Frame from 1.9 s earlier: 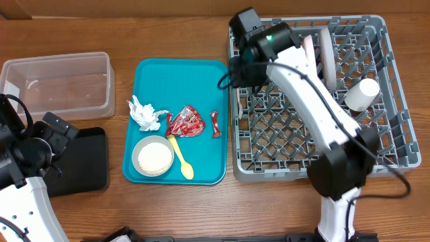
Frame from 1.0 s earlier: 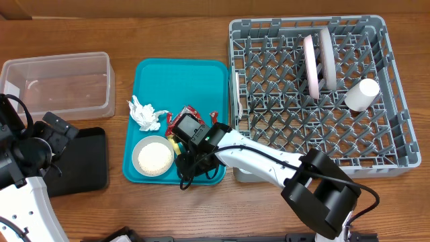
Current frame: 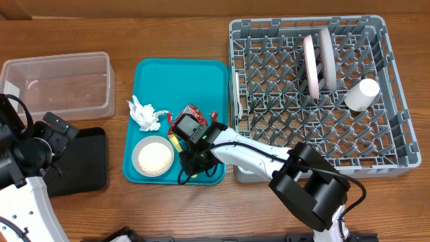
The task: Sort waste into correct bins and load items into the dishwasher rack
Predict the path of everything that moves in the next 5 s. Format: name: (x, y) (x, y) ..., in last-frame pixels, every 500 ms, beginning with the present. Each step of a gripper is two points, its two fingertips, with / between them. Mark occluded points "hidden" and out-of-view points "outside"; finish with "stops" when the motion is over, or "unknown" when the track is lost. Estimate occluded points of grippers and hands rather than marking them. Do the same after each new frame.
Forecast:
yellow plastic spoon: (184, 157) (196, 156) hidden hidden hidden (246, 92) stops
robot's left gripper: (42, 167)/(67, 130) (42, 167)/(67, 130) (42, 167)/(67, 130) (42, 167)/(66, 130) (42, 167)/(67, 130) (42, 167)/(67, 130) (42, 167)/(66, 130) (42, 167)/(67, 130) (42, 167)/(67, 130) (78, 132)/(104, 107) (126, 108)/(156, 100)
robot's right gripper: (189, 171)/(195, 168) (202, 170)/(203, 169) (205, 148)/(206, 147) (250, 88)/(251, 88) (246, 99)/(247, 99) (235, 104)/(251, 102) (290, 62)/(334, 58) (327, 89)/(382, 84) (325, 100)/(380, 94) stops

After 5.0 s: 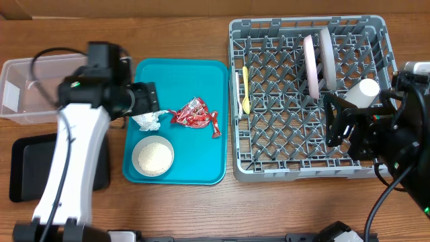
crumpled white napkin: (146, 115) (146, 116) (146, 117) (147, 87) (99, 74) (78, 96) stops
robot's left gripper: (126, 108)/(156, 100) (133, 109)/(157, 101) (138, 109)/(156, 104) (142, 72)/(142, 72) (70, 58)/(71, 58) (81, 64)/(99, 57) (178, 119)/(199, 126) (172, 111)/(193, 117) (180, 117)/(183, 117) (177, 112)/(196, 116) (188, 125)/(188, 125)

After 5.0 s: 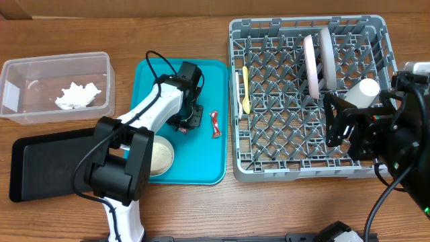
large red wrapper: (187, 120) hidden (91, 95) hidden (94, 91) (94, 91) hidden (95, 91) stops
small red wrapper strip: (215, 124) (215, 124) (215, 124) (215, 124) (213, 124) (204, 121) (152, 80) (106, 93) (87, 97) stops
robot's left gripper: (188, 125)/(188, 125) (143, 60)/(143, 60) (77, 95)/(104, 84) (152, 73)/(176, 71) (206, 124)/(219, 122) (212, 125)/(212, 125) (134, 65)/(134, 65) (69, 85)/(92, 72) (104, 97)/(126, 90) (123, 171)/(154, 163) (124, 166)/(137, 162)

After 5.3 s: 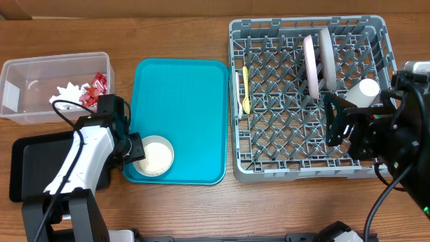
white rice bowl: (153, 156) (154, 154) (148, 134) (112, 145) (75, 157) (46, 165) hidden hidden hidden hidden hidden
robot's left gripper: (125, 162)/(140, 156) (137, 161)/(137, 161) (130, 143)/(130, 143) (79, 148)/(79, 148) (36, 174)/(37, 174) (20, 183)/(20, 183) (24, 182)/(25, 182) (45, 157)/(45, 157) (44, 157)/(44, 157) (48, 152)/(49, 152) (49, 152)/(49, 152)

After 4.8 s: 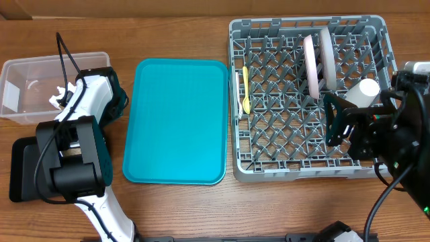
white rice bowl: hidden hidden hidden hidden (46, 149) (47, 149) (49, 150) (51, 151) (50, 151) (52, 149) (55, 148)
robot's left gripper: (51, 149)/(51, 149) (43, 163)/(43, 163) (43, 152)/(43, 152) (34, 164)/(34, 164) (32, 153)/(32, 153) (47, 160)/(47, 160) (39, 157)/(39, 157) (39, 152)/(40, 152) (41, 158)/(41, 158) (32, 164)/(32, 164) (38, 151)/(38, 151)

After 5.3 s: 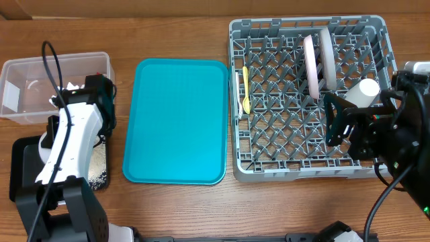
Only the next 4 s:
white rice bowl: (57, 147) (60, 151) (98, 154) (99, 144) (82, 150) (29, 151) (30, 148) (33, 141) (46, 136)
black tray: (59, 164) (59, 164) (69, 164) stops
robot's left gripper: (43, 147)/(43, 147) (45, 155)/(45, 155) (75, 155)/(75, 155) (72, 146)/(72, 146) (64, 159)/(64, 159) (11, 145)/(11, 145) (18, 148)/(18, 148) (24, 135)/(24, 135) (23, 126)/(23, 127)

